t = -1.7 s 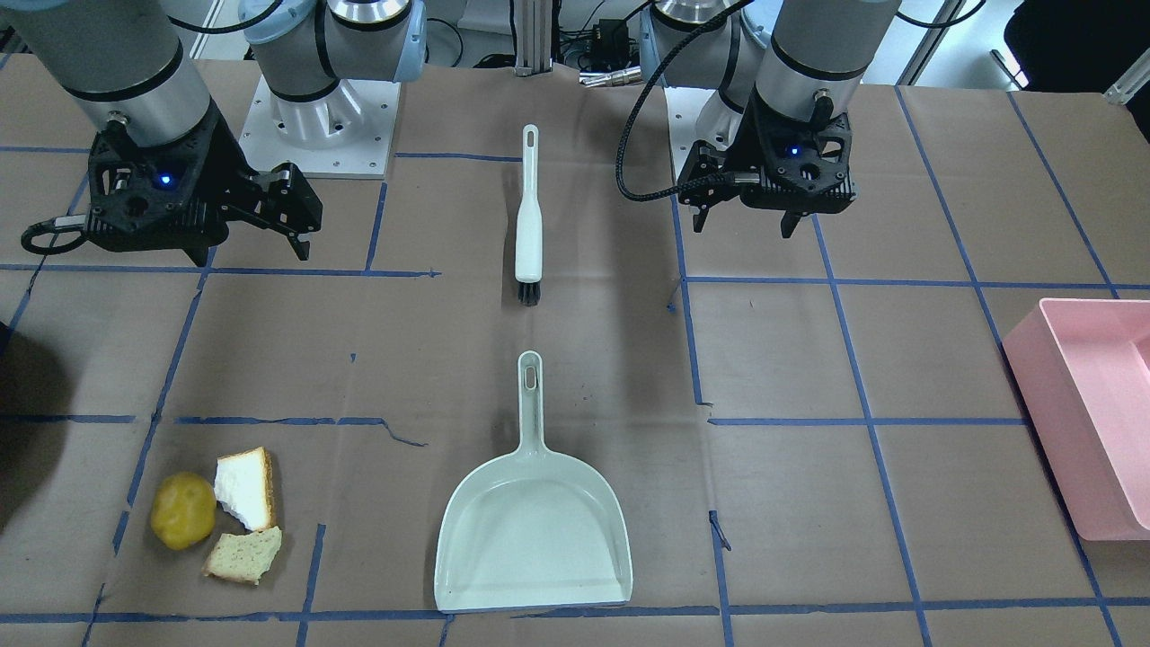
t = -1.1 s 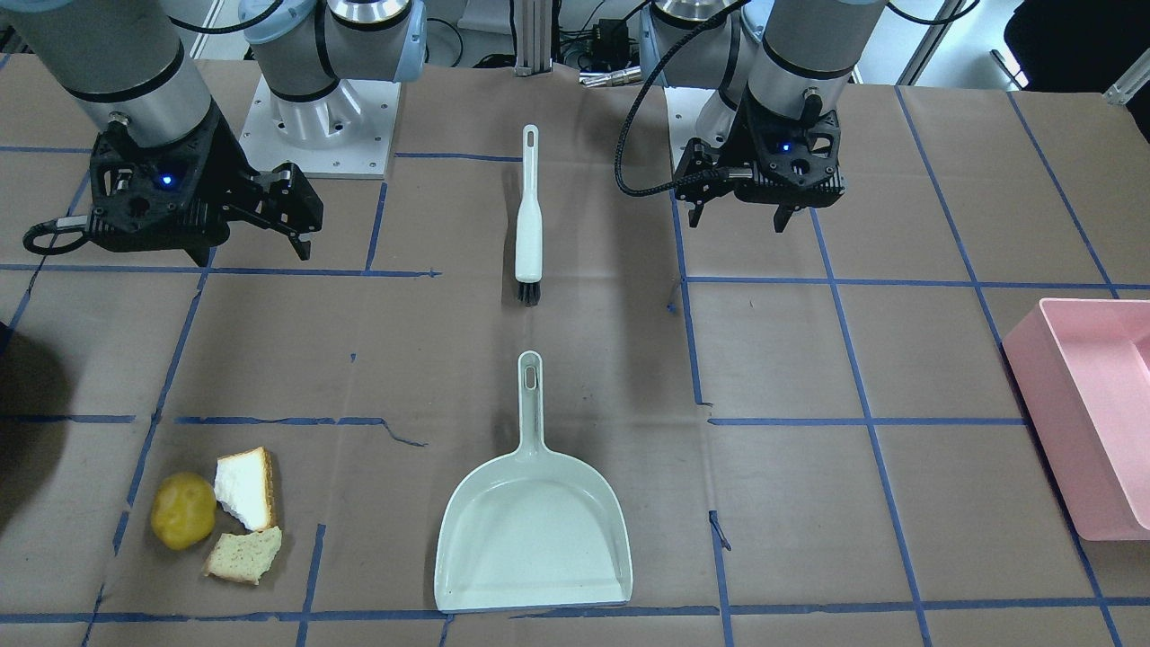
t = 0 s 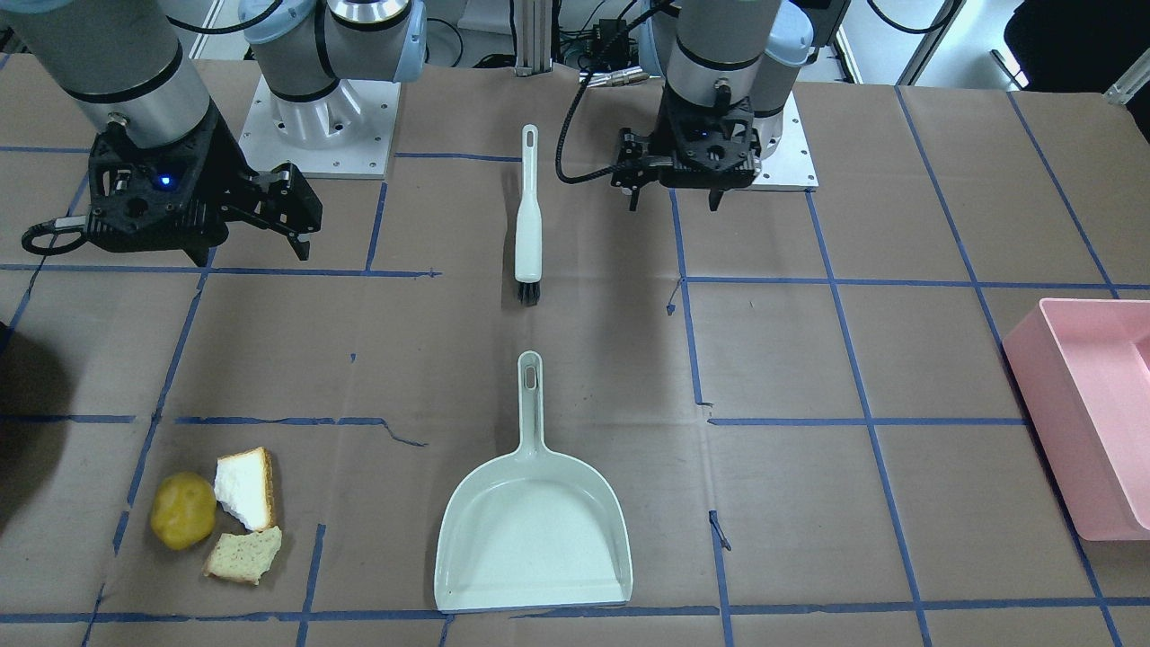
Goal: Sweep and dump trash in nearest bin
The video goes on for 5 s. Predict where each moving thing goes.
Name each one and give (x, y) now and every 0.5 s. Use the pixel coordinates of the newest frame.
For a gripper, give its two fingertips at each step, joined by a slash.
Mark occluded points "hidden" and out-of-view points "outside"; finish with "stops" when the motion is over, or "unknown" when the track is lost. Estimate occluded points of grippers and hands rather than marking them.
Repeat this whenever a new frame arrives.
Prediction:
robot's left gripper: (712, 209)/(638, 209) (642, 175)/(574, 174) (596, 159)/(534, 161) (575, 155)/(518, 158) (567, 161)/(511, 161) (553, 170)/(497, 168) (551, 179)/(496, 175) (551, 178)/(502, 177) (550, 174)/(511, 173) stops

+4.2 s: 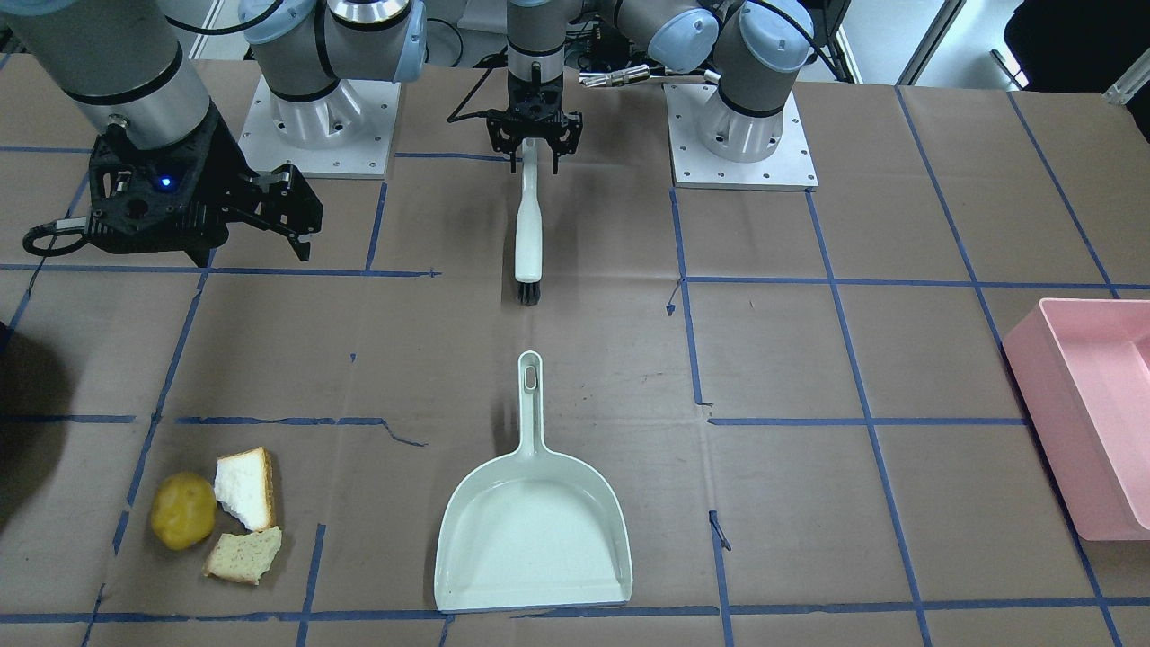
white hand brush with black bristles: (528, 221) (528, 221) (529, 221) (557, 226) (586, 230) (631, 244) (748, 300) (785, 321) (798, 332) stops
robot's left gripper: (553, 172)/(516, 171) (549, 172)/(519, 171) (540, 172)/(522, 172) (539, 165)/(523, 164) (555, 166)/(538, 164) (631, 173)/(612, 174) (755, 210)/(733, 211) (803, 237)/(781, 236) (806, 244)/(785, 243) stops
robot's right gripper: (304, 255)/(211, 261) (304, 255)/(211, 261) (304, 255)/(211, 261) (304, 255)/(211, 261) (301, 254)/(208, 259) (309, 255)/(216, 261) (326, 264)/(235, 272) (374, 284)/(285, 293) (439, 311)/(356, 319) (506, 343)/(428, 351) (558, 372)/(484, 379)

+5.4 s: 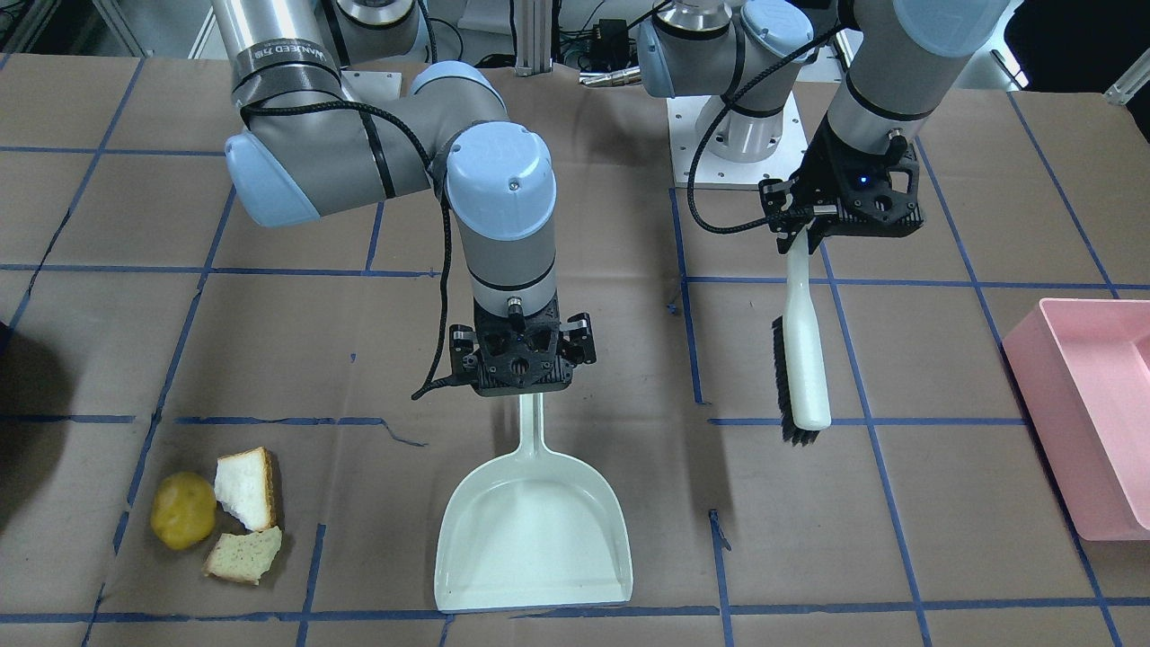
white hand brush with black bristles: (801, 340) (803, 340) (804, 341) (805, 341) (806, 343) (807, 344) (808, 345) (802, 342) (797, 339) (787, 336) (769, 337)
pale green dustpan: (532, 514) (532, 514) (532, 514) (532, 514) (530, 515) (528, 516) (525, 518) (491, 516) (428, 495) (303, 457) (172, 427)
robot's right gripper: (576, 388)/(504, 394) (576, 394)/(507, 400) (575, 405)/(508, 411) (571, 411)/(504, 416) (560, 415)/(498, 419) (543, 420)/(513, 422) (533, 419)/(509, 420) (501, 408)/(476, 410) (421, 383)/(394, 390) (283, 351)/(255, 365) (95, 327)/(67, 346)

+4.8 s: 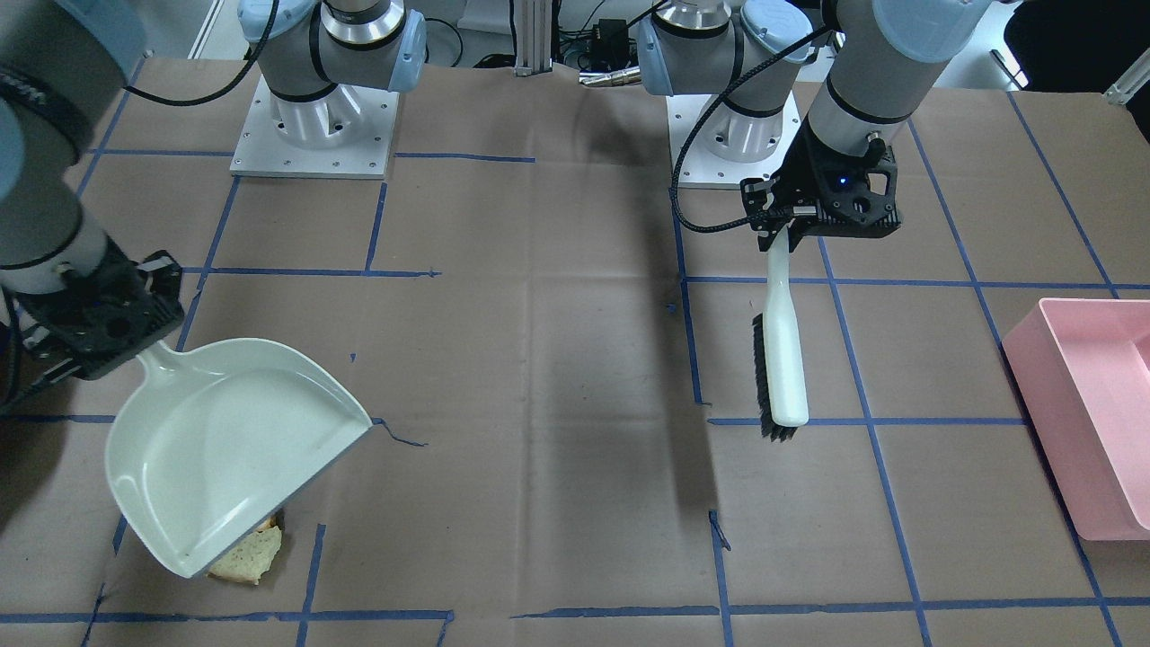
white hand brush with black bristles: (780, 334) (752, 342) (667, 374) (542, 423) (420, 471) (360, 462) (314, 455) (299, 451) (272, 444) (221, 436) (153, 427)
pale green dustpan: (216, 431) (101, 421) (46, 436) (34, 467) (22, 498) (45, 513) (62, 522) (71, 519) (76, 517) stops
yellow potato: hidden (183, 510) (183, 510) (183, 510) (183, 510) (183, 510) (183, 510) (183, 510) (181, 510) (147, 512) (85, 516)
white triangular bread piece: hidden (246, 487) (246, 487) (246, 487) (246, 487) (246, 487) (246, 487) (245, 487) (232, 478) (200, 469) (154, 465)
beige squarish bread piece: (244, 555) (244, 555) (244, 555) (244, 555) (244, 555) (244, 555) (243, 556) (240, 557) (224, 559) (200, 564) (176, 569)
robot's left gripper: (785, 247)/(765, 247) (770, 247)/(749, 247) (680, 286)/(659, 284) (574, 340)/(554, 336) (469, 382)/(449, 377) (376, 392)/(357, 389) (349, 382)/(331, 380) (333, 382)/(314, 381) (299, 368)/(280, 367) (237, 357)/(216, 354) (175, 334)/(153, 329)
robot's right gripper: (168, 334)/(140, 351) outside outside outside outside outside outside outside outside stops

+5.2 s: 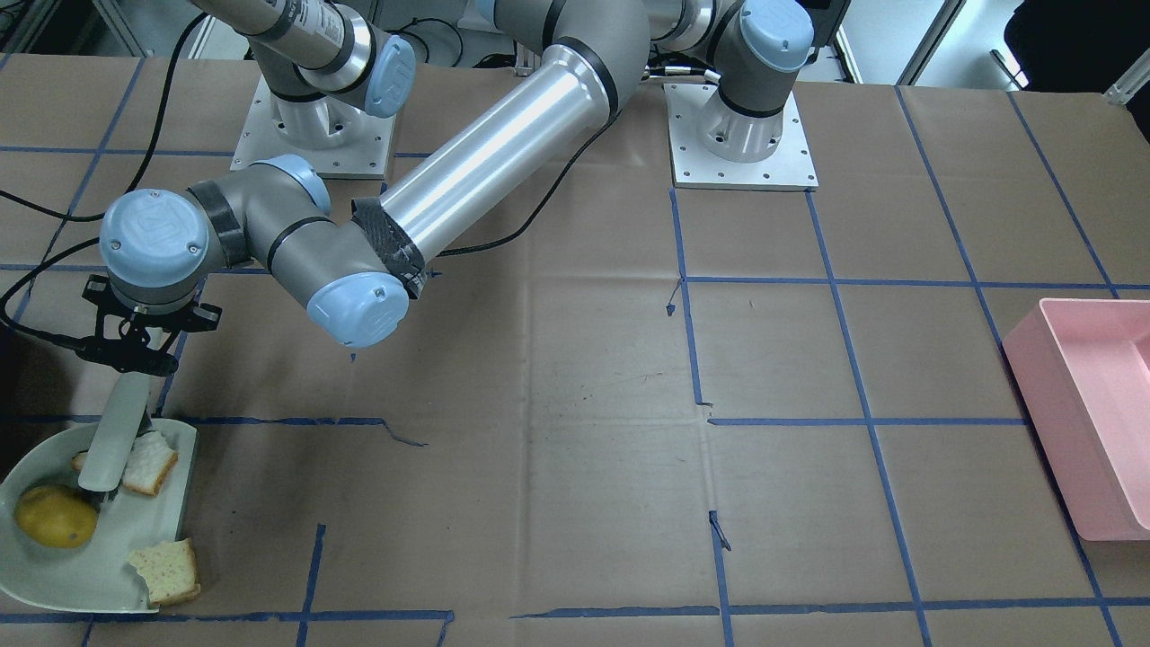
white hand brush with black bristles: (120, 422) (167, 452) (214, 481) (240, 503) (223, 504) (180, 493) (162, 486) (188, 487) (248, 467) (326, 435) (405, 399)
yellow potato: (56, 518) (76, 511) (95, 505) (103, 503) (100, 500) (93, 496) (91, 493) (101, 495) (100, 496) (93, 497) (86, 496)
beige squarish bread piece: (165, 571) (165, 574) (165, 576) (169, 578) (151, 572) (117, 561) (96, 555) (99, 559) (96, 561) (89, 562) (82, 561)
robot's left gripper: (163, 322)/(141, 317) (182, 337)/(159, 333) (244, 384)/(221, 383) (286, 419)/(265, 418) (282, 429)/(262, 428) (247, 418)/(225, 416) (181, 382)/(158, 378) (207, 392)/(182, 388) (274, 377)/(251, 376) (367, 338)/(346, 339) (445, 286)/(425, 287)

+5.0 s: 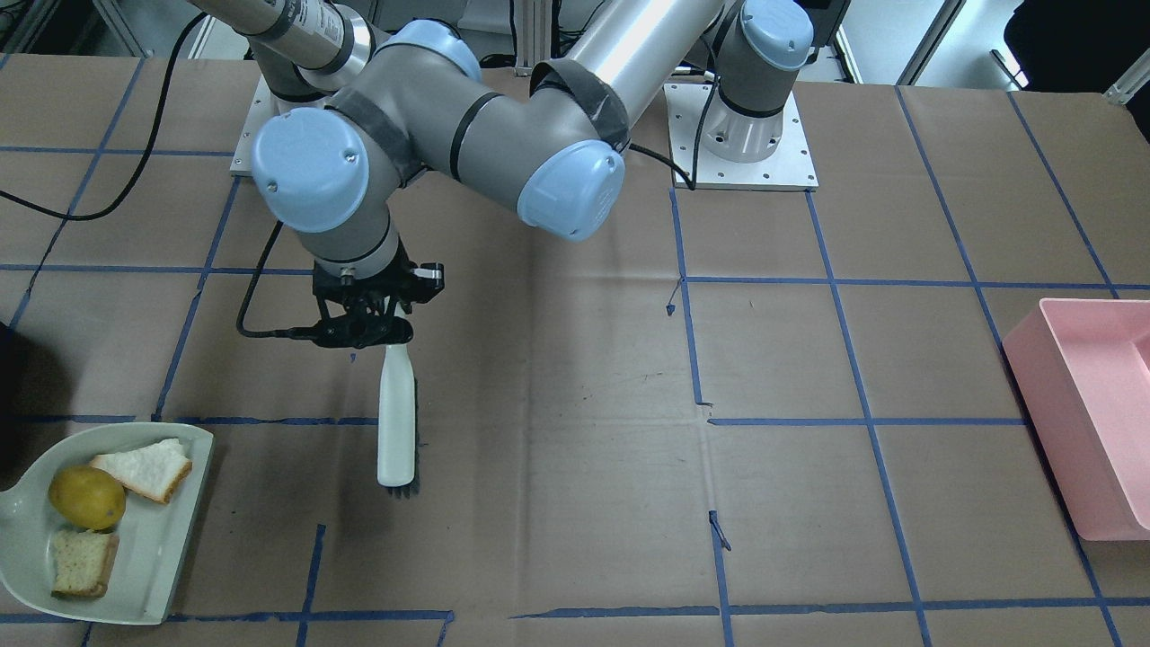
white hand brush with black bristles: (397, 406) (478, 330) (532, 276) (524, 272) (522, 269) (529, 267) stops
pale green dustpan: (92, 519) (91, 507) (82, 487) (57, 451) (40, 426) hidden hidden hidden hidden hidden hidden
yellow potato: (86, 498) (82, 482) (71, 460) (42, 425) (23, 401) hidden hidden hidden hidden hidden hidden
white triangular bread piece: (147, 469) (146, 454) (138, 433) (115, 399) (99, 376) hidden hidden hidden hidden hidden hidden
beige squarish bread piece: (83, 563) (77, 551) (65, 533) (37, 499) (18, 476) hidden hidden hidden hidden hidden hidden
robot's left gripper: (437, 290)/(417, 291) (510, 233)/(492, 235) (537, 199)/(521, 200) (530, 206)/(514, 205) (538, 204)/(522, 203) (544, 199)/(529, 198) (548, 198)/(532, 198) (548, 201)/(532, 201) (557, 204)/(523, 202) (562, 205)/(506, 201) (598, 233)/(534, 224)

